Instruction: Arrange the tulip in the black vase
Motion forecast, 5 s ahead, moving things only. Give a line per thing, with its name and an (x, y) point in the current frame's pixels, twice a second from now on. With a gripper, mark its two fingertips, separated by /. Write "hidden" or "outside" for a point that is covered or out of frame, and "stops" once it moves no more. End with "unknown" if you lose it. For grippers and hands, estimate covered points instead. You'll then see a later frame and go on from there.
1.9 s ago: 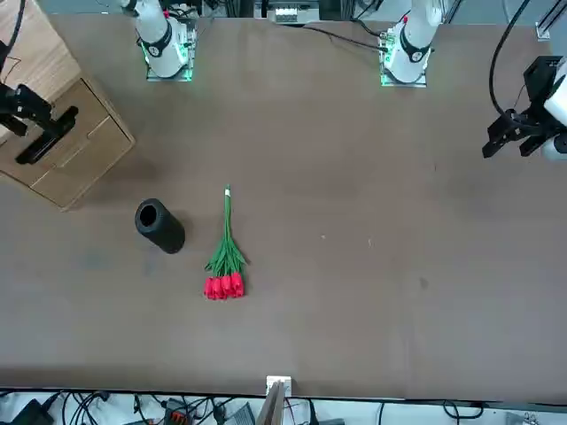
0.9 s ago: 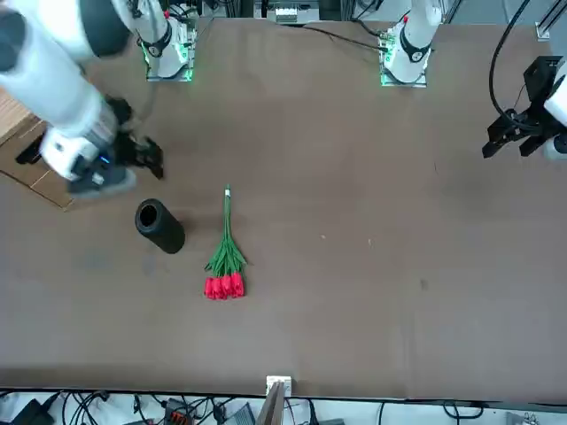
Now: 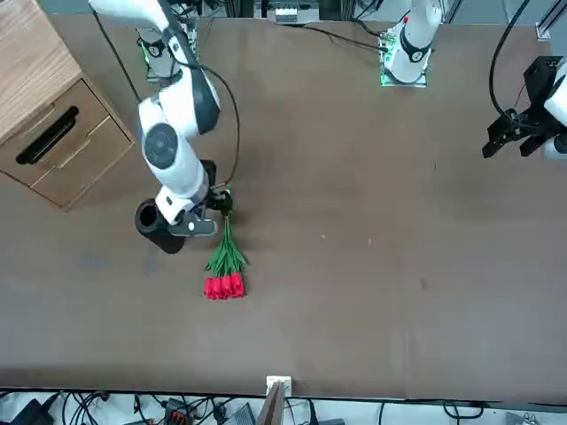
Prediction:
red tulip bouquet: (226, 257) (226, 257) (226, 257) (226, 257) (226, 257) (226, 257) (226, 257) (223, 257) (219, 257) (218, 260) (195, 251)
left gripper: (229, 212)/(209, 212) (232, 217)/(213, 216) (235, 221)/(216, 220) (237, 223)/(218, 222) (237, 223)/(218, 222) (237, 225)/(218, 224) (236, 227)/(220, 225) (231, 228)/(222, 226) (228, 228)/(222, 227) (227, 228)/(221, 228) (206, 215)/(199, 213)

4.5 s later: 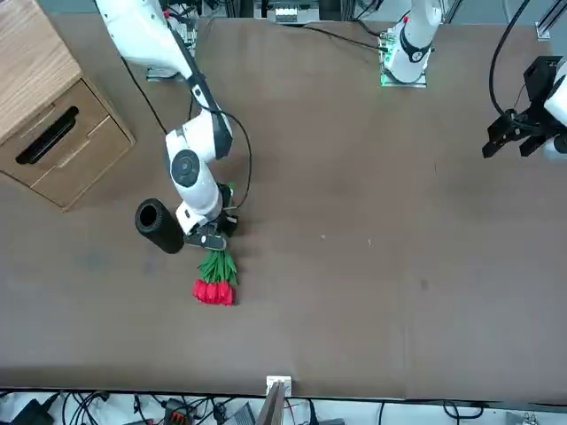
red tulip bouquet: (218, 260) (195, 251) (147, 236) (89, 223) (58, 213) (47, 205) (57, 199) (66, 193) (75, 193) (81, 199) (91, 202)
left gripper: (227, 228)/(221, 228) (206, 215)/(199, 213) (168, 196)/(161, 193) (128, 193)/(121, 188) (108, 202)/(105, 195) (100, 207)/(99, 200) (104, 209)/(104, 201) (108, 210)/(109, 203) (112, 213)/(114, 206) (116, 219)/(118, 212) (121, 220)/(123, 212)

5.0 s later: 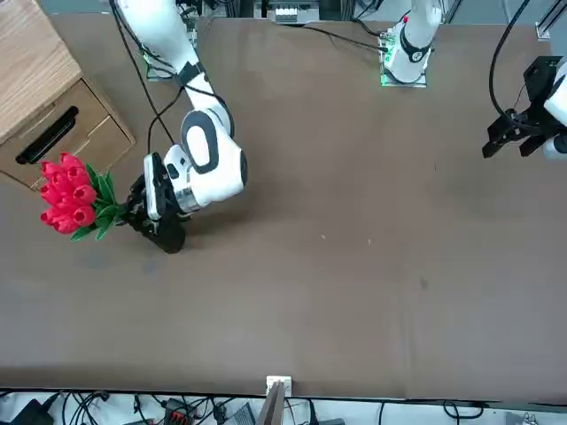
red tulip bouquet: (91, 202) (107, 205) (112, 208) (114, 217) (122, 214) (130, 211) (136, 202) stops
left gripper: (121, 220)/(123, 212) (136, 217)/(137, 210) (138, 218)/(140, 211) (139, 225)/(142, 205) (145, 231)/(144, 201) (151, 237)/(146, 197) (180, 221)/(170, 183) (194, 208)/(176, 178) (175, 201)/(149, 181) (136, 198)/(105, 185) (97, 196)/(62, 188)

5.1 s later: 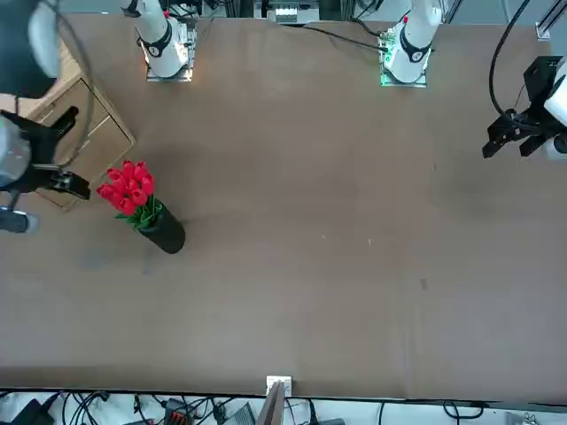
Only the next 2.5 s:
left gripper: (87, 195)/(51, 189) (73, 194)/(38, 189) (59, 192)/(24, 189) (54, 172)/(20, 172) (54, 153)/(19, 153) (55, 146)/(19, 145)

